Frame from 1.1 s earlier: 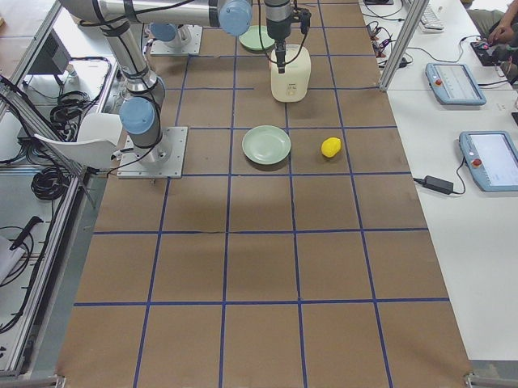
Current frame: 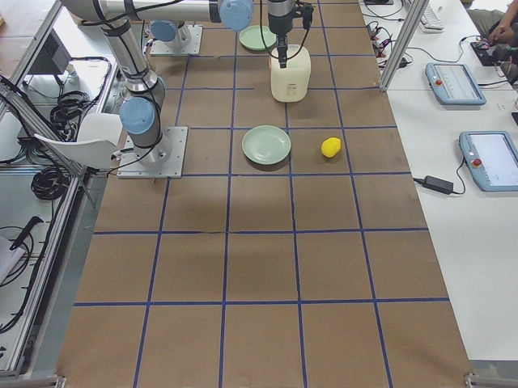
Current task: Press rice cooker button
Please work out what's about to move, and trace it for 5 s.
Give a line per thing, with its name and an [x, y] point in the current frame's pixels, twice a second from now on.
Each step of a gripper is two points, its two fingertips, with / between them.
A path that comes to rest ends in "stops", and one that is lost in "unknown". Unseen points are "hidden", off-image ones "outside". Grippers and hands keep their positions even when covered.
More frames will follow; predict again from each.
robot's right gripper: [283, 51]/[284, 68] [283, 51]/[284, 68] [283, 52]/[284, 69] [285, 54]/[286, 71] [290, 61]/[291, 68] [295, 62]/[295, 62] [296, 59]/[296, 59] [293, 61]/[293, 61] [292, 63]/[292, 63] stops

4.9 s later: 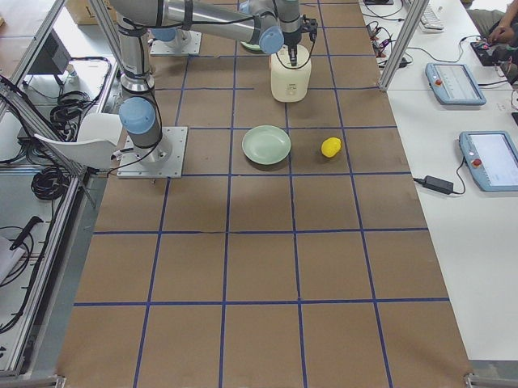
robot's right gripper: [294, 66]/[294, 66] [295, 65]/[295, 65] [296, 54]/[296, 54] [305, 48]/[305, 53] [312, 46]/[312, 62] [308, 50]/[306, 68] [299, 53]/[295, 70] [300, 55]/[297, 72] [295, 56]/[293, 73] [289, 57]/[288, 74] [290, 57]/[288, 74]

